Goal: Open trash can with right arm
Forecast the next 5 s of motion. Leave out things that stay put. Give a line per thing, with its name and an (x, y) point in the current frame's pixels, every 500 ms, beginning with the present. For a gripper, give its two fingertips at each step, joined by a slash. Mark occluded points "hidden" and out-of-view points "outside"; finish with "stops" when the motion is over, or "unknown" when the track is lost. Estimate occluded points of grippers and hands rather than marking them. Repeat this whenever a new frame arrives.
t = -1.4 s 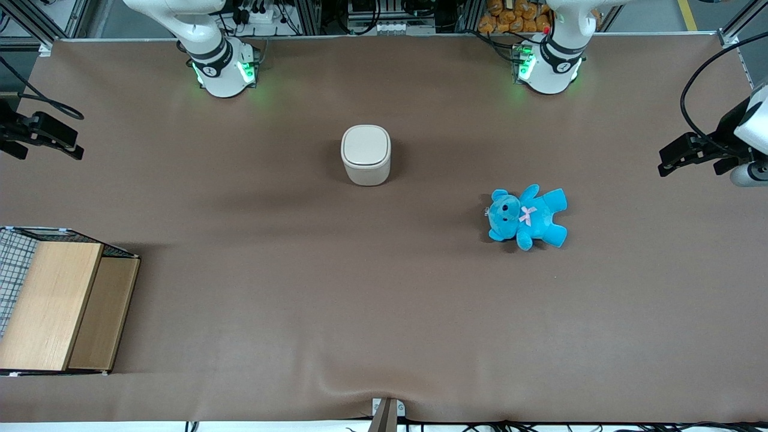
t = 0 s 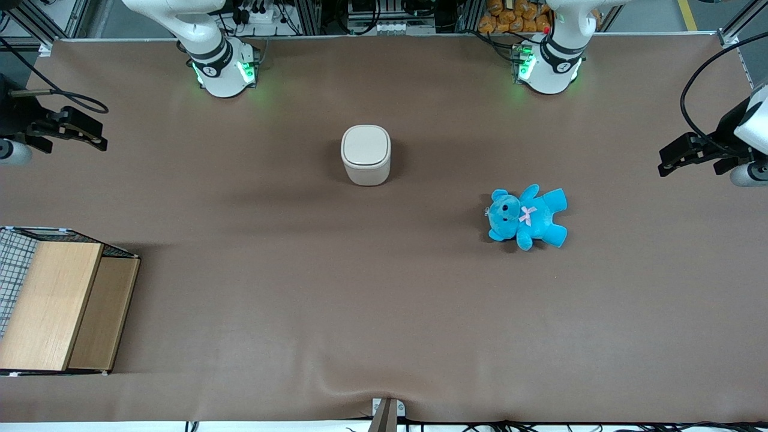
gripper: (54, 148)/(104, 146) (92, 149)/(139, 145) (160, 148)/(204, 147) (244, 149)/(257, 150) (299, 148)/(300, 148) (333, 145)/(334, 145) (348, 139)/(349, 139) stops

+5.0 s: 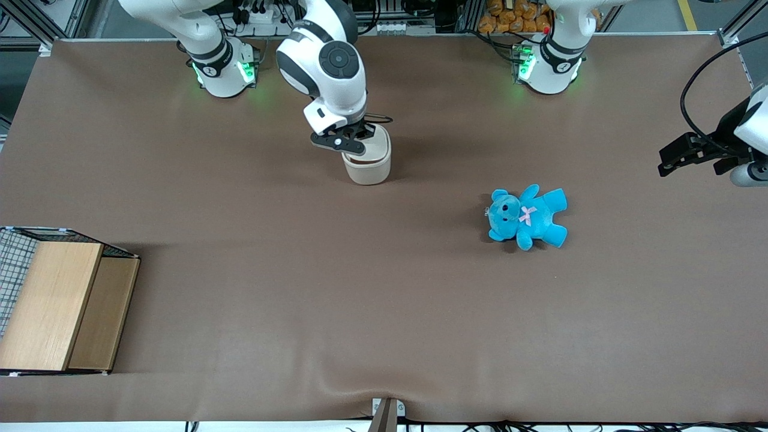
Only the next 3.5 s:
gripper: (351, 139)/(352, 139) (365, 124)/(367, 125) (334, 119)/(361, 129) (295, 128)/(333, 144) (234, 150)/(276, 161) (125, 163)/(172, 166) (42, 157)/(92, 155) (25, 130)/(77, 128)

